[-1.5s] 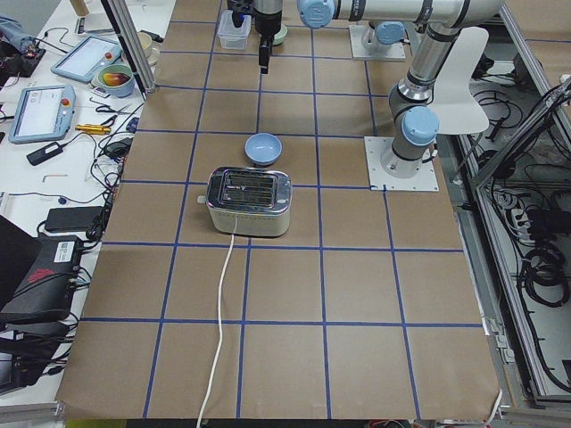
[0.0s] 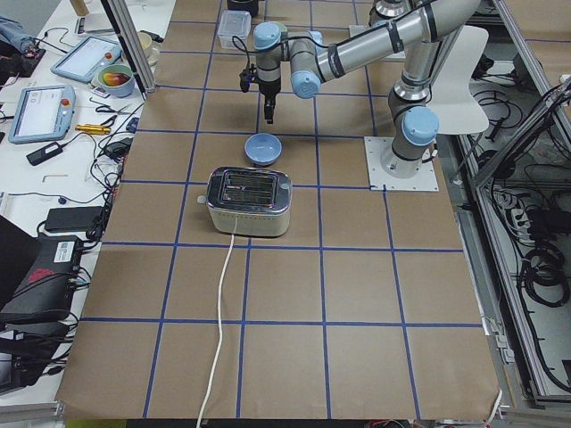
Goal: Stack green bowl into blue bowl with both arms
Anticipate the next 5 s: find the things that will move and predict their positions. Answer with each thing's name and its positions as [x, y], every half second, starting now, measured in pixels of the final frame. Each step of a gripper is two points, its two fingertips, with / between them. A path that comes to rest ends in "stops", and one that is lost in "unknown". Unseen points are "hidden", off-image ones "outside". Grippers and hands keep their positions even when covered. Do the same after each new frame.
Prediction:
blue bowl: [263, 149] [263, 149] [261, 139] [260, 126] [261, 110] [262, 94] [263, 80] stops
green bowl: [272, 33] [272, 33] [272, 33] [272, 33] hidden hidden hidden hidden hidden [261, 66] [262, 69]
left gripper: [269, 124]/[269, 116] [269, 143]/[269, 134] [266, 133]/[266, 127] [261, 117]/[261, 114] [262, 101]/[262, 97] [263, 86]/[263, 81] [260, 73]/[260, 68] [243, 79]/[244, 72] [248, 71]/[248, 64] [253, 63]/[253, 56] [255, 58]/[255, 51]
right gripper: outside [269, 4]/[269, 0] [272, 15]/[272, 10] [277, 27]/[276, 21] outside outside outside outside outside [261, 60]/[261, 56] [263, 62]/[263, 58]

